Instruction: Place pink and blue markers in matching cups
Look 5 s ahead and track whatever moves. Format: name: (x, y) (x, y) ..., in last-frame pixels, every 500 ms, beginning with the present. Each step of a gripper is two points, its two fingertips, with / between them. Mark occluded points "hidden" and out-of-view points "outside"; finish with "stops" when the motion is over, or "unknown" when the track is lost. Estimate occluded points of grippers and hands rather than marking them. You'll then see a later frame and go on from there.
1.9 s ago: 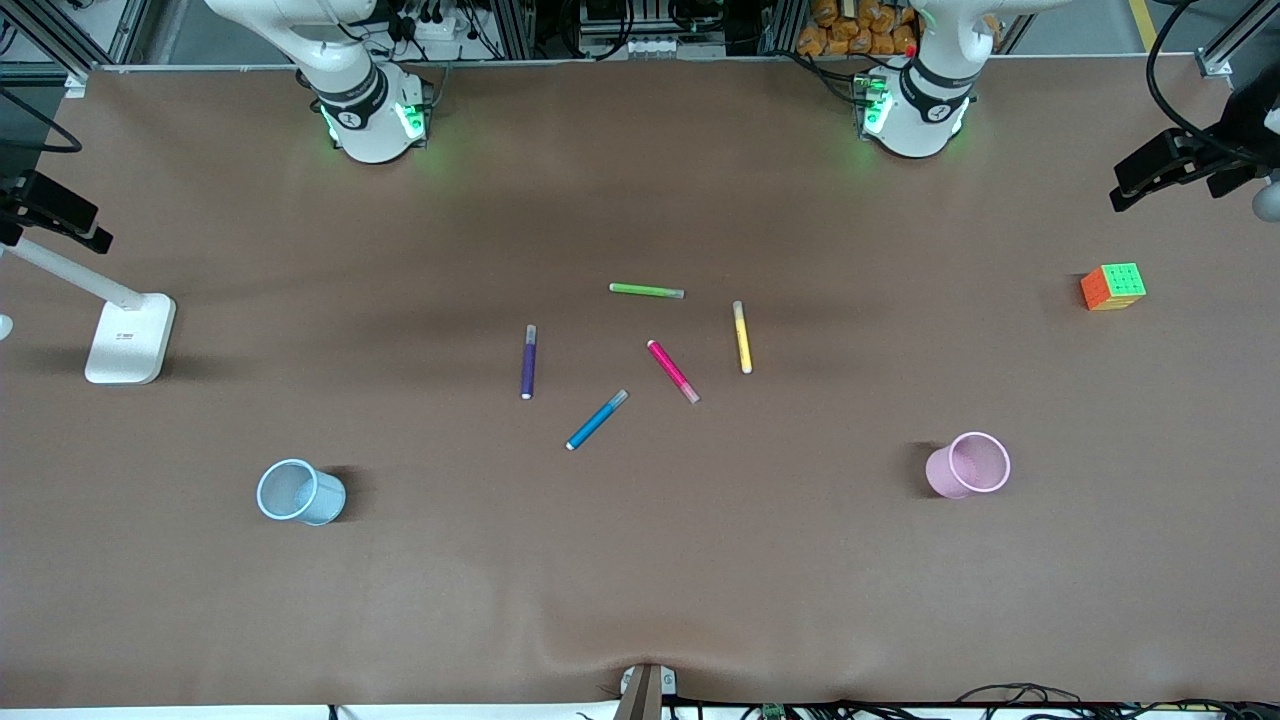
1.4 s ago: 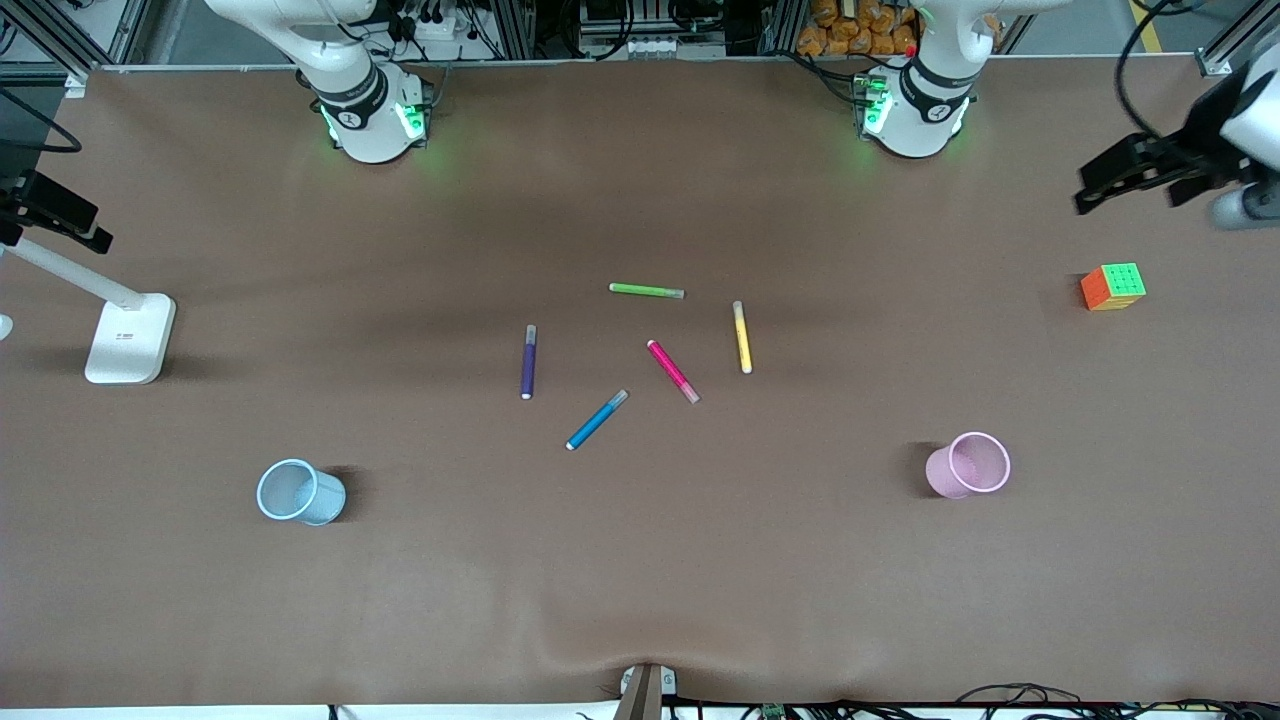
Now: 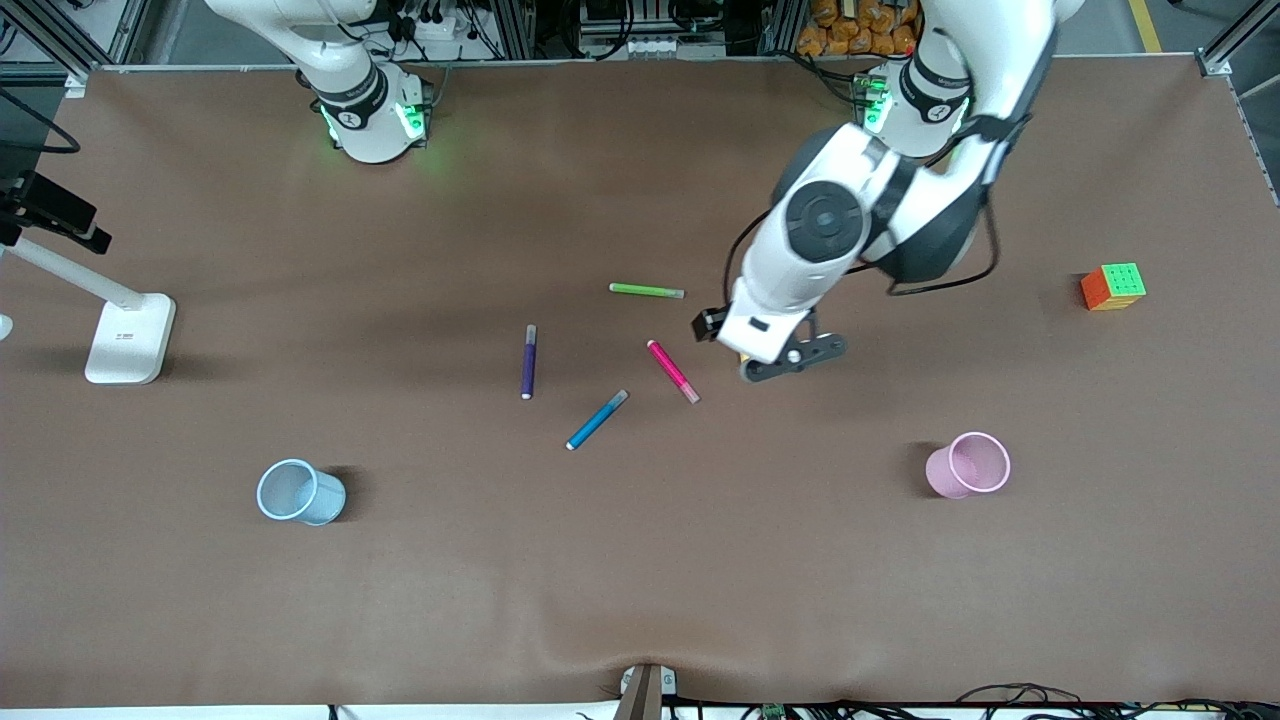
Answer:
pink marker: (672, 372) (672, 372) (672, 372) (672, 372) (672, 372) (672, 372) (685, 375) (735, 385) (805, 399) (874, 410) (937, 412)
robot's left gripper: (712, 338)/(769, 320) (674, 355)/(724, 333) (669, 380)/(712, 354) (669, 386)/(699, 367) (680, 394)/(705, 377) (685, 394)/(696, 386) (690, 402)/(698, 396) (756, 408)/(764, 402) (826, 428)/(835, 421) (898, 440)/(908, 433) (957, 443)/(969, 437)
robot's right gripper: (20, 239)/(104, 246) (20, 239)/(104, 246) (20, 239)/(104, 246) (20, 239)/(104, 246) (21, 240)/(105, 248) (24, 242)/(107, 250) (64, 281)/(143, 288) (123, 330)/(195, 336) (218, 334)/(283, 352) (313, 336)/(368, 369) (413, 349)/(461, 389)

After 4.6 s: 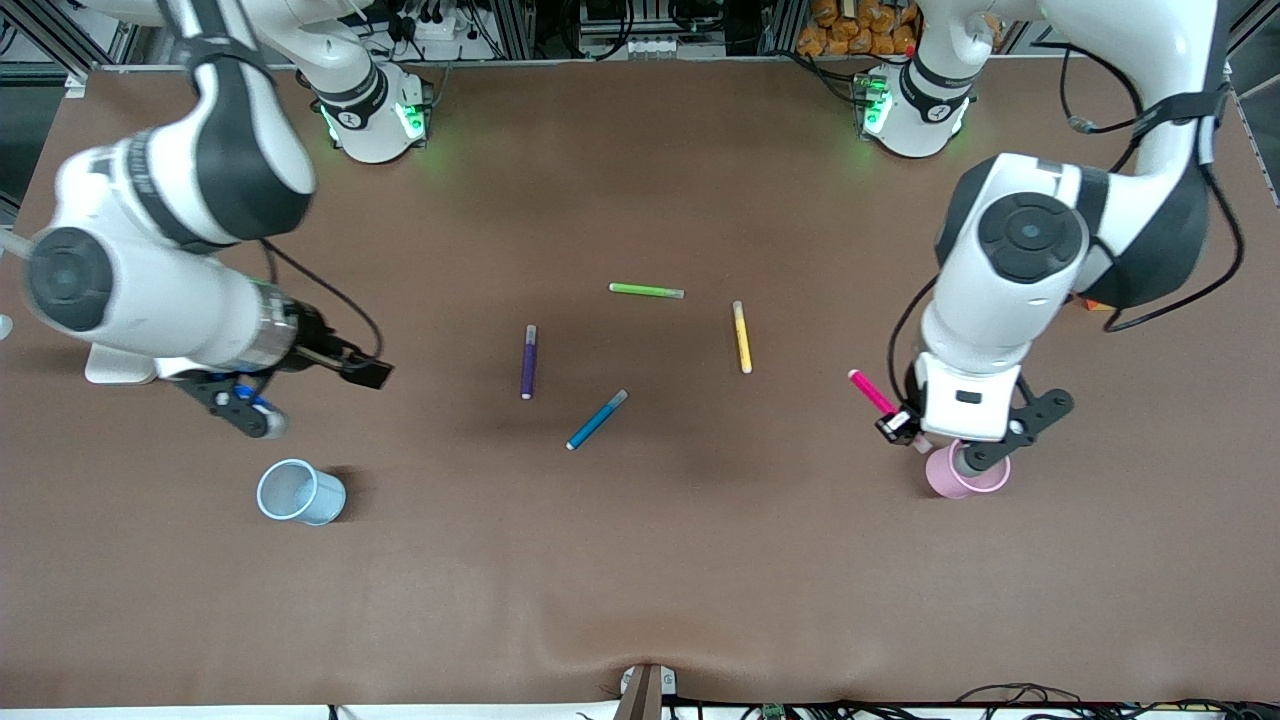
pink marker: (888, 410) (940, 412) hidden hidden hidden (992, 482) (991, 481) (986, 478) hidden hidden hidden
blue marker: (596, 420) (596, 420) (596, 420) (596, 420) (596, 420) (596, 420) (596, 420) (592, 426) (544, 437) hidden hidden
robot's left gripper: (909, 441)/(919, 434) (962, 443)/(974, 436) (1010, 454)/(1023, 448) (1045, 474)/(1059, 467) (1022, 496)/(1032, 489) (1017, 500)/(1025, 491) (1022, 496)/(1029, 486) (1014, 493)/(1021, 483) (1011, 495)/(1022, 478) (997, 509)/(1033, 456) (996, 477)/(1048, 427)
robot's right gripper: (331, 337)/(385, 371) (432, 351)/(478, 392) (530, 361)/(568, 404) (570, 373)/(605, 412) (588, 383)/(620, 417) (599, 386)/(625, 413) (605, 391)/(623, 409) (617, 405)/(624, 411) (578, 418)/(583, 425) (497, 410)/(502, 420) (378, 419)/(382, 428)

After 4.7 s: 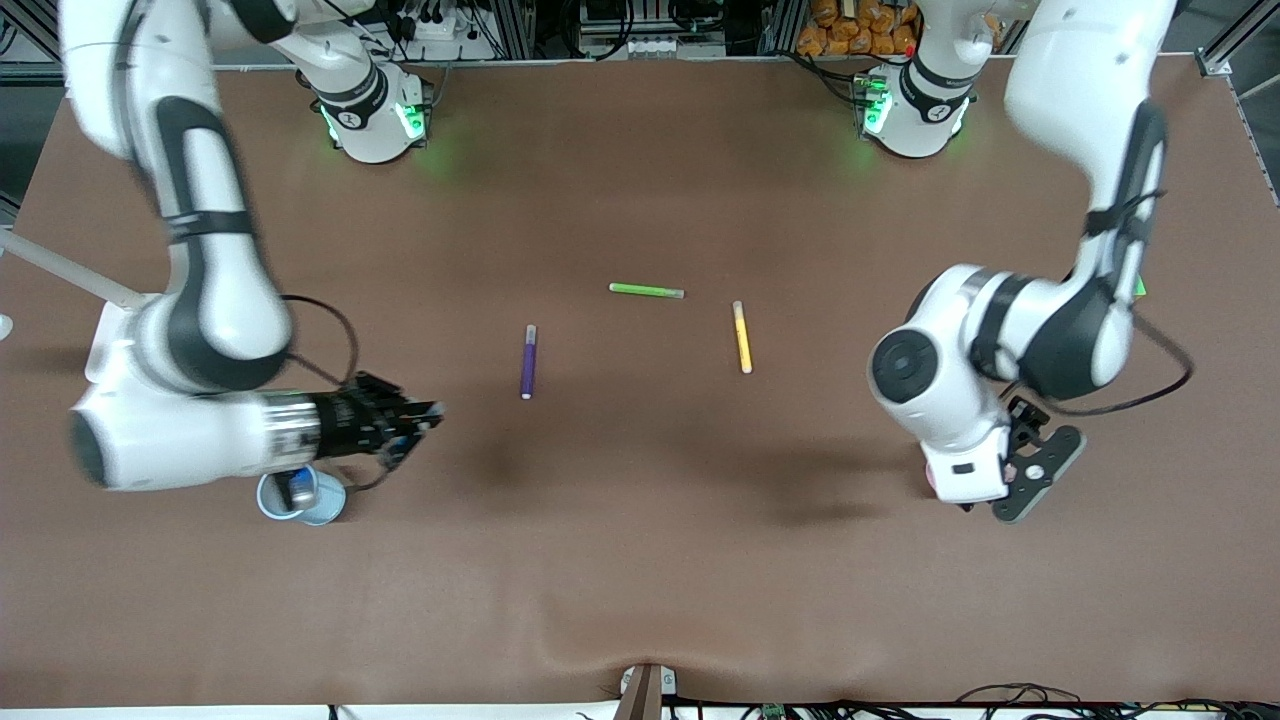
blue marker: hidden hidden hidden (299, 468) (298, 488) stops
robot's left gripper: (994, 497)/(1037, 445) (993, 461)/(1050, 414) (1021, 404)/(1089, 365) (1069, 340)/(1141, 303) (1082, 278)/(1159, 247) (1120, 236)/(1205, 216) (1115, 217)/(1200, 199) (1085, 194)/(1171, 180) (1075, 193)/(1161, 181) (1077, 197)/(1163, 184) (1075, 205)/(1161, 193)
robot's right gripper: (436, 409)/(441, 418) (333, 421)/(336, 431) (313, 427)/(316, 435) (313, 432)/(316, 440) (308, 425)/(315, 455) (284, 430)/(297, 475) (290, 437)/(325, 471) (194, 414)/(256, 429) (89, 319)/(174, 335) (50, 258)/(128, 278) (71, 239)/(142, 258)

